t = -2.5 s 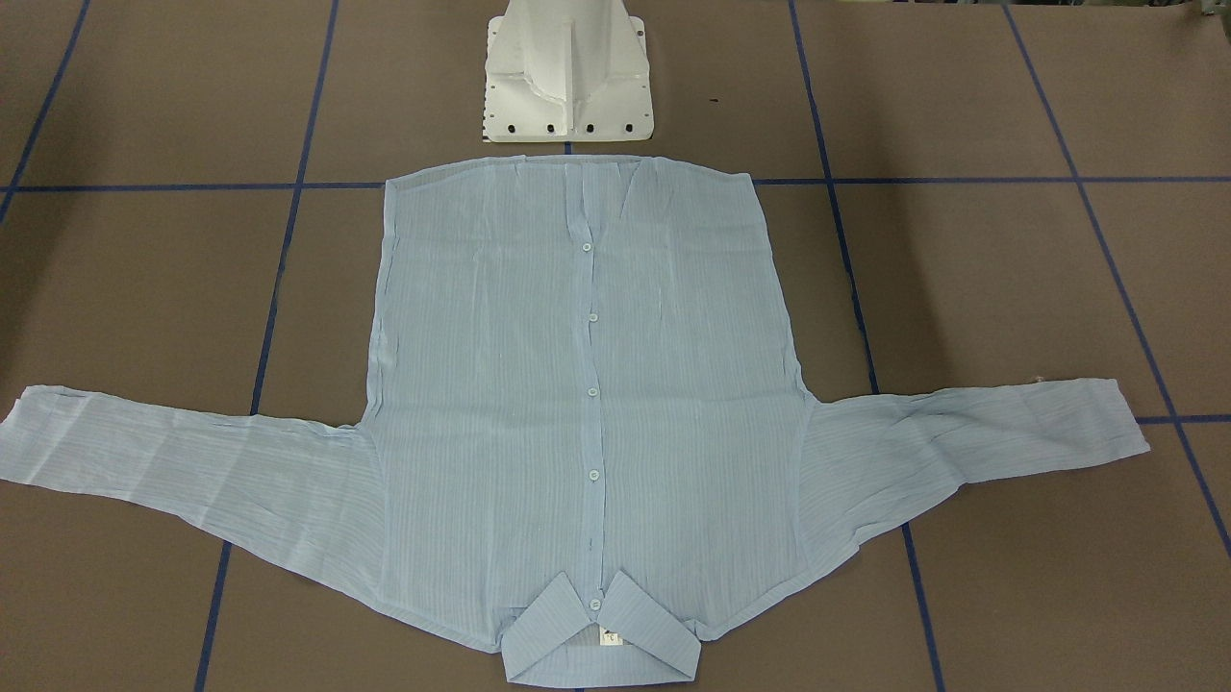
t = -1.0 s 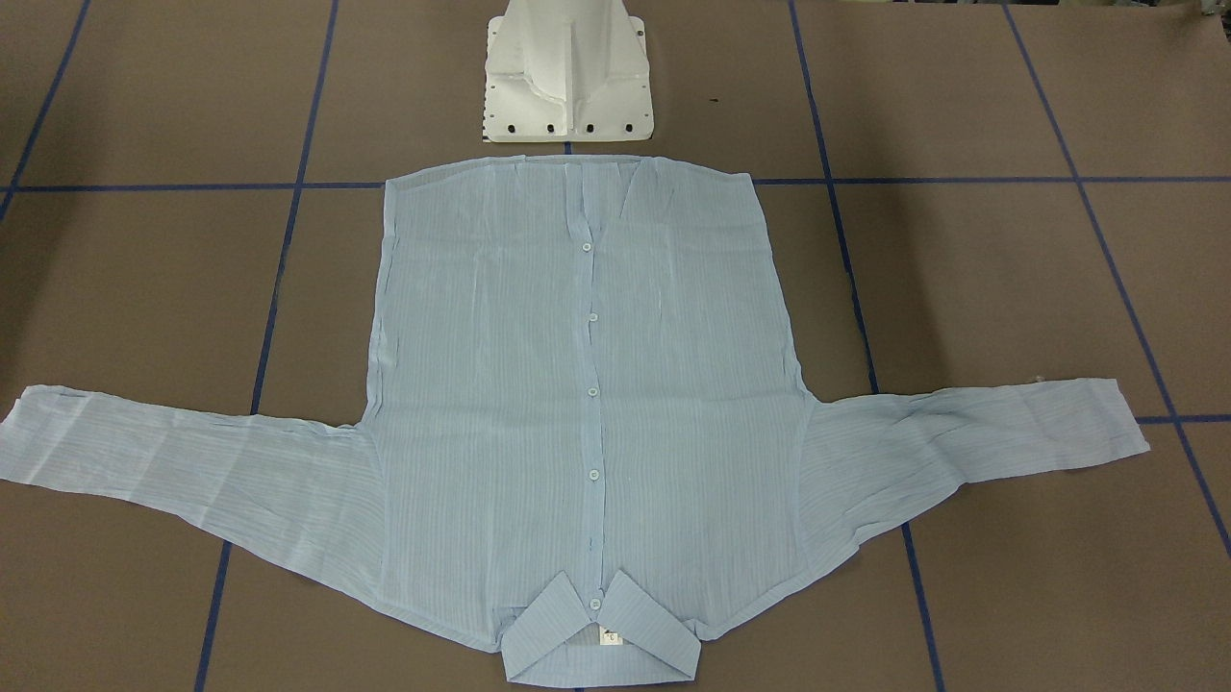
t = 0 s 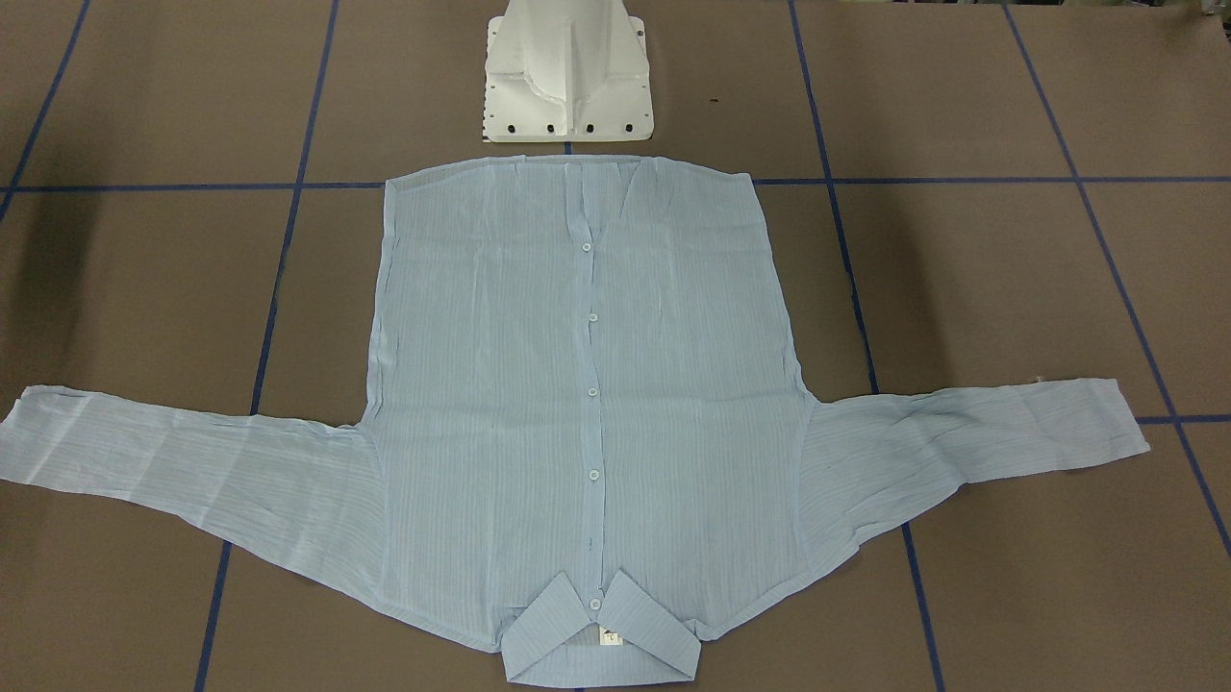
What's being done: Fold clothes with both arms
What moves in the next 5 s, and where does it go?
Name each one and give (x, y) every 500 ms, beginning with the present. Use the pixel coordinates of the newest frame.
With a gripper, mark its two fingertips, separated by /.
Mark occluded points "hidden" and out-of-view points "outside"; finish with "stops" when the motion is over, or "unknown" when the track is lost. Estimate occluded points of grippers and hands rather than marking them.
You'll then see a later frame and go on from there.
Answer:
light blue button-up shirt: (579, 419) (579, 419) (579, 419) (579, 419) (579, 419) (579, 419) (579, 419) (581, 419) (586, 419) (599, 418) (611, 417)
robot's right gripper: outside outside outside outside outside outside outside outside outside (120, 458)/(120, 458) (392, 449)/(392, 449)

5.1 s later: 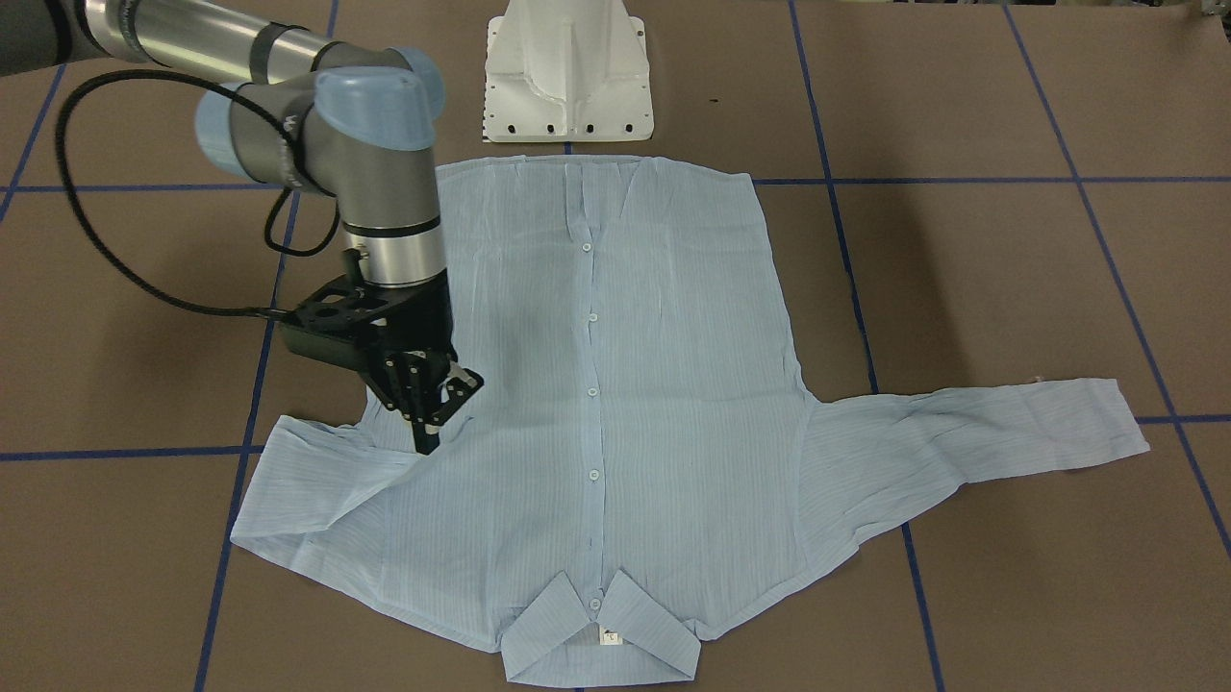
robot's left gripper: outside outside outside outside outside outside (1194, 406)/(1141, 397) (1138, 408)/(1097, 406) (1136, 401)/(1095, 398) (1130, 392)/(1088, 388) (1123, 391)/(1085, 388)
robot's right gripper: (429, 450)/(429, 450) (578, 440)/(578, 440) (670, 434)/(670, 434) (722, 426)/(697, 424) (728, 455)/(637, 448) (507, 479)/(412, 482) (260, 454)/(159, 473) (170, 426)/(68, 449) (161, 425)/(60, 447) stops

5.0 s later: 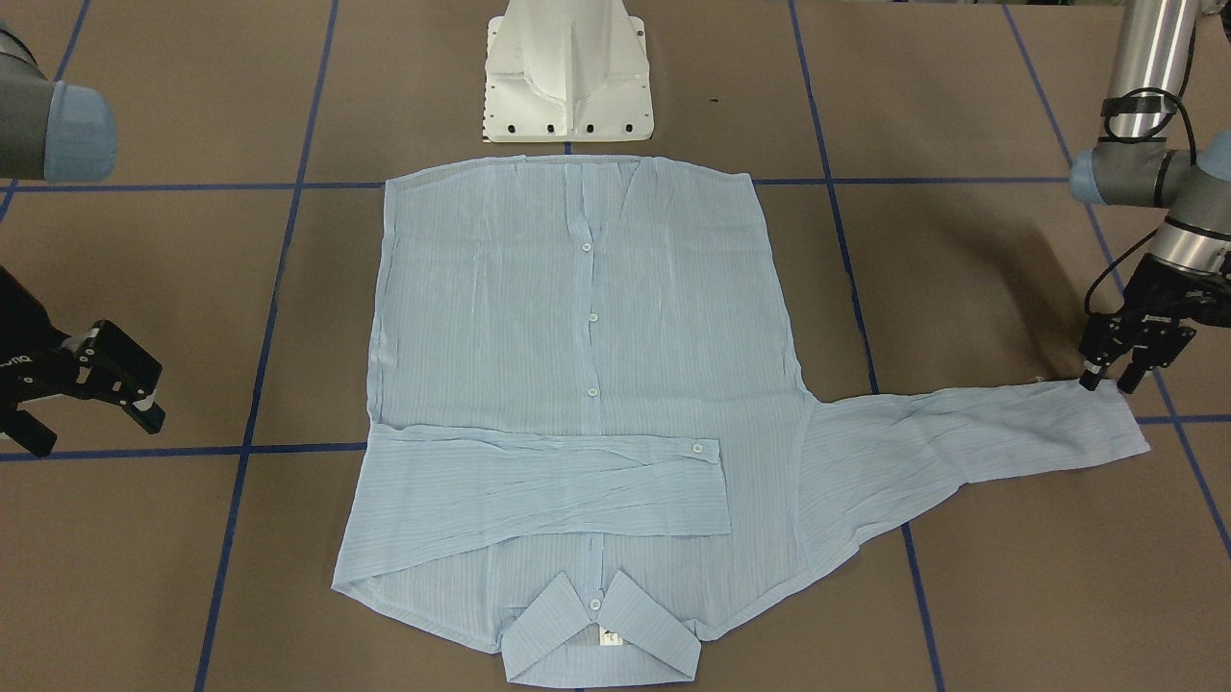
light blue button-up shirt: (627, 411) (627, 411) (627, 411) (621, 411) (610, 411) (600, 411) (591, 410) stops
robot's left gripper: (1123, 391)/(1085, 388) (1115, 393)/(1090, 391) (1100, 394)/(1099, 394) (1061, 406)/(1060, 406) (981, 434)/(980, 434) (758, 415)/(757, 414) (600, 383)/(599, 382) (537, 368)/(536, 367) (494, 354)/(493, 353) (502, 356)/(472, 335) (588, 314)/(527, 275)
robot's right gripper: (158, 426)/(57, 448) (158, 426)/(57, 448) (158, 426)/(57, 448) (158, 425)/(58, 447) (160, 423)/(59, 445) (161, 419)/(60, 440) (160, 414)/(59, 436) (159, 412)/(58, 434) (160, 411)/(60, 433) (178, 407)/(80, 427) (380, 331)/(298, 341)

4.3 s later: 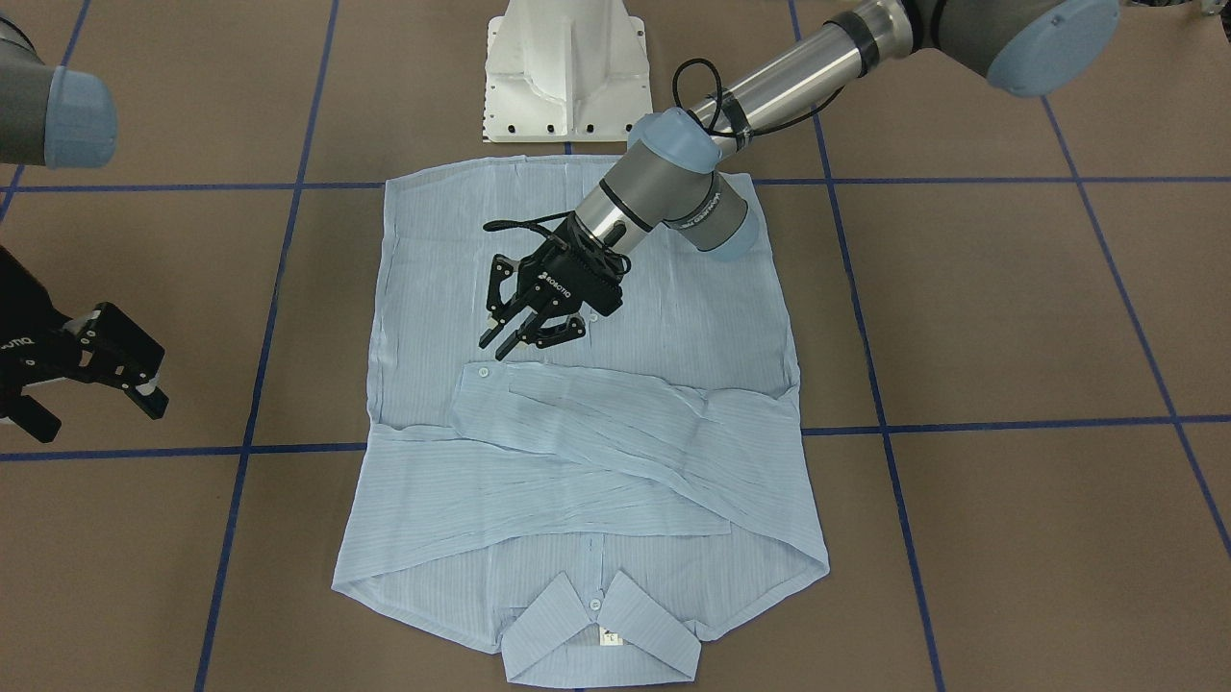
robot's left gripper: (494, 356)/(482, 347) (538, 338)/(482, 301) (649, 290)/(587, 256) (723, 236)/(666, 217) (761, 199)/(705, 193) (772, 196)/(717, 194) (758, 197)/(728, 196) (744, 194)/(733, 194) (739, 194)/(738, 194) stops
robot's right gripper: (161, 411)/(61, 433) (276, 379)/(186, 392) (440, 263)/(368, 271) (427, 206)/(363, 209) (422, 201)/(359, 203) (422, 200)/(359, 203) (423, 200)/(359, 203) (422, 201)/(358, 203) (408, 199)/(346, 203) (387, 191)/(328, 196) (390, 190)/(350, 193)

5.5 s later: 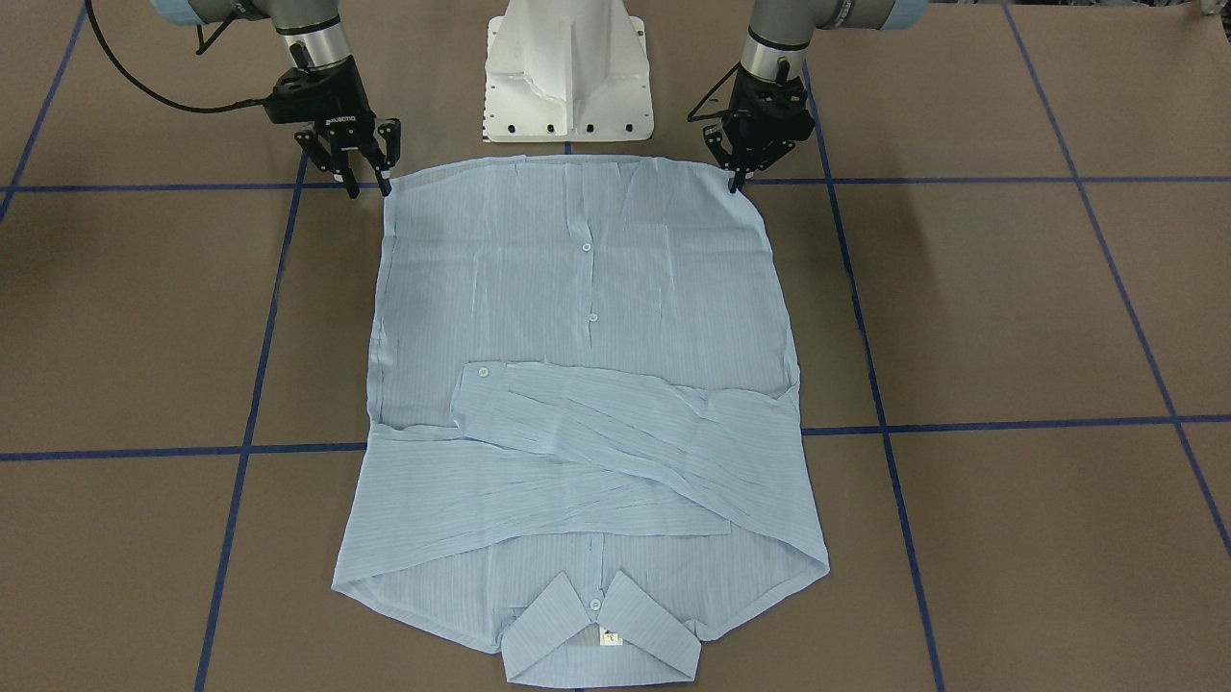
light blue button-up shirt: (583, 409) (583, 409) (583, 409) (583, 409) (579, 386) (571, 329) (562, 272) (565, 314) (568, 361) (569, 389) (568, 395)
robot's left gripper: (733, 193)/(733, 193) (734, 194)/(733, 194) (734, 195)/(734, 195) (735, 195)/(734, 195) (734, 192)/(734, 192) (730, 118)/(729, 118) (736, 32)/(736, 31) (747, 176)/(746, 176) (794, 290)/(793, 290) (810, 375)/(809, 375) (781, 429)/(780, 429)
robot's right gripper: (388, 195)/(358, 197) (397, 199)/(367, 201) (411, 198)/(383, 199) (409, 196)/(392, 197) (398, 189)/(398, 189) (375, 105)/(374, 105) (349, 24)/(349, 24) (355, 96)/(355, 96) (320, 199)/(320, 199) (315, 342)/(315, 342) (318, 412)/(317, 412)

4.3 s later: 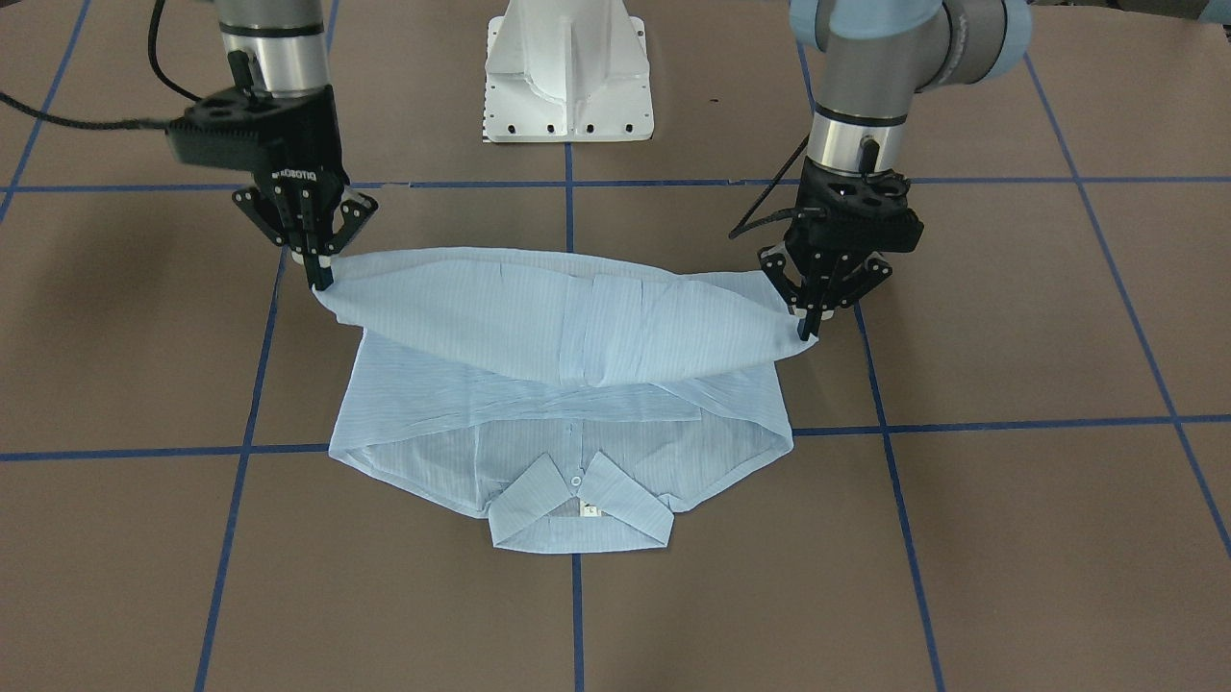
light blue button-up shirt: (569, 386) (568, 392) (568, 399) (567, 401) (567, 403) (567, 404) (567, 404) (567, 404) (567, 404) (567, 404) (588, 408)
robot's left gripper: (806, 337)/(805, 337) (796, 408)/(795, 408) (765, 447)/(764, 447) (765, 469)/(764, 469) (786, 478)/(782, 478) (784, 451)/(734, 440) (785, 369)/(720, 350) (786, 334)/(729, 321) (773, 319)/(727, 308) (743, 310)/(736, 309) (756, 314)/(754, 314)
robot's right gripper: (322, 282)/(321, 282) (311, 382)/(311, 382) (331, 437)/(331, 437) (330, 450)/(330, 450) (337, 453)/(323, 450) (378, 433)/(313, 424) (391, 408)/(314, 401) stops

